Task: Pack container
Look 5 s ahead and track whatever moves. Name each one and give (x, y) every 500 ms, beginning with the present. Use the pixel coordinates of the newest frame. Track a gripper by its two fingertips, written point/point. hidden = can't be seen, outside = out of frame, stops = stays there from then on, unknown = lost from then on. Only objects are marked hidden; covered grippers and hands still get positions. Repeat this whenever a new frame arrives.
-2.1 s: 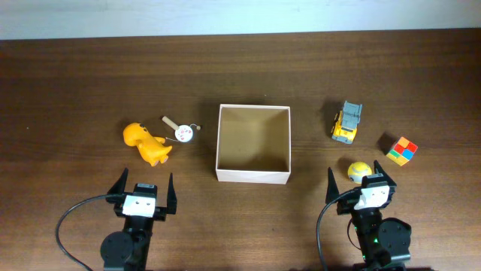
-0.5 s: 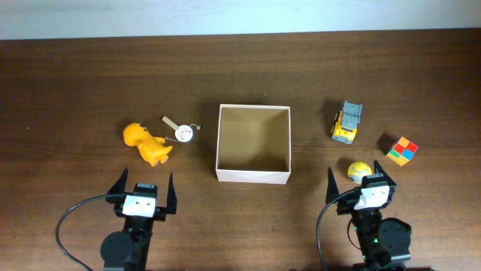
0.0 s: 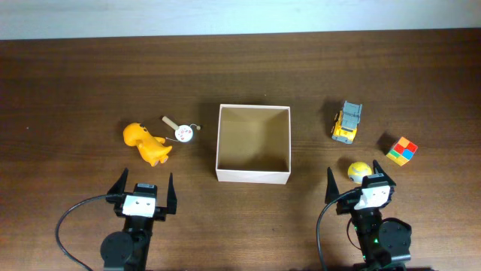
yellow and grey toy truck: (346, 123) (346, 123) (346, 123) (346, 123) (346, 123) (346, 123) (347, 123) (347, 124) (349, 125) (351, 125) (329, 119)
robot's right gripper: (330, 169)/(370, 162) (333, 165)/(374, 159) (316, 111)/(354, 107) (314, 108)/(347, 114) (346, 102)/(378, 116) (337, 112)/(367, 122) (333, 119)/(358, 127) (336, 124)/(355, 128) (335, 131)/(358, 131) (338, 130)/(355, 129) (337, 114)/(354, 115)

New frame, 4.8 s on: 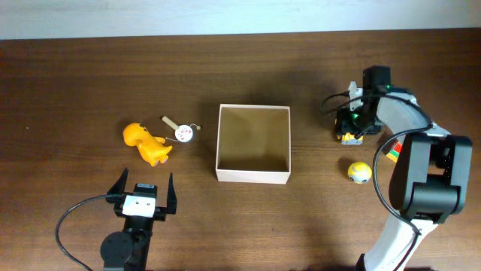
yellow and grey toy truck: (350, 124) (304, 114) (259, 104) (245, 113) (240, 126) (237, 132) (235, 137) (234, 139) (234, 139) (234, 139) (233, 135)
robot's right gripper: (337, 130)/(354, 130) (322, 84)/(336, 85) (247, 102)/(256, 98) (222, 121)/(242, 117) (230, 127)/(249, 127) (226, 135)/(245, 135) (223, 135)/(245, 135) (222, 132)/(245, 131) (236, 134)/(246, 132) (244, 144)/(252, 143) (244, 139)/(252, 138)

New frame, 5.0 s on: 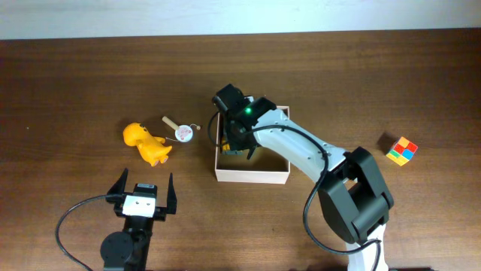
robot's right gripper: (244, 139)/(252, 138) (254, 133)/(269, 130) (282, 84)/(311, 83) (376, 87)/(405, 103) (389, 125)/(412, 144) (386, 137)/(408, 155) (389, 137)/(412, 155) (392, 134)/(415, 151) (386, 143)/(408, 160) (386, 140)/(408, 157) (388, 143)/(403, 155)

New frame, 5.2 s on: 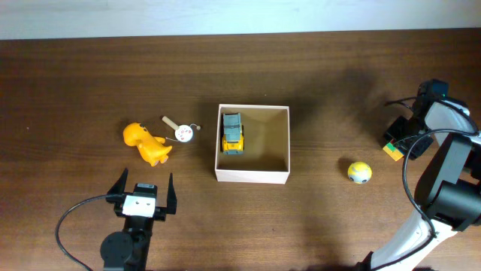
multicoloured puzzle cube: (398, 147) (396, 143) (394, 139) (392, 128) (390, 115) (382, 101) (341, 78) (275, 98) (267, 117) (269, 122) (271, 125)
robot's right gripper: (388, 143)/(403, 155) (386, 134)/(400, 146) (388, 127)/(404, 139) (385, 137)/(397, 146) (382, 135)/(394, 143) (379, 92)/(388, 101) (336, 74)/(341, 81) (266, 101)/(276, 104) (256, 121)/(270, 120) (259, 125)/(274, 124) (262, 128)/(276, 128)

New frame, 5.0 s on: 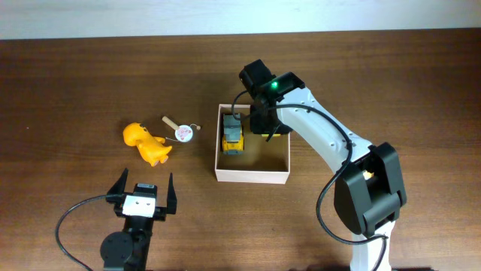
robot's right gripper: (262, 128)/(276, 128) (260, 126)/(278, 126) (251, 121)/(259, 120) (250, 118)/(251, 117) (252, 128)/(253, 128) (254, 129)/(255, 128) (261, 124)/(263, 123) (262, 125)/(264, 125) (261, 110)/(288, 104) (355, 108)/(391, 113) (374, 126)/(412, 136)

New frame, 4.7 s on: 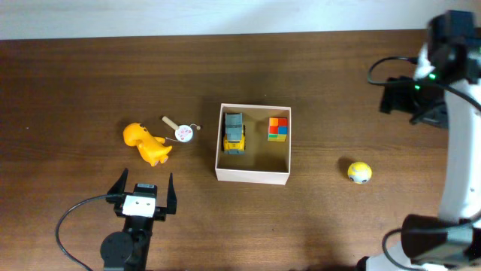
small yellow ball: (359, 172) (359, 172) (360, 172) (360, 171) (357, 172) (354, 173) (356, 171) (356, 170) (349, 143) hidden hidden
robot's right gripper: (384, 110)/(424, 120) (358, 148)/(392, 157) (339, 168)/(368, 175) (343, 164)/(371, 170) (343, 165)/(371, 171) (344, 168)/(369, 174) (344, 171)/(365, 175) (349, 168)/(360, 170) (341, 146)/(351, 149) (292, 104)/(300, 102) (256, 123)/(267, 118)

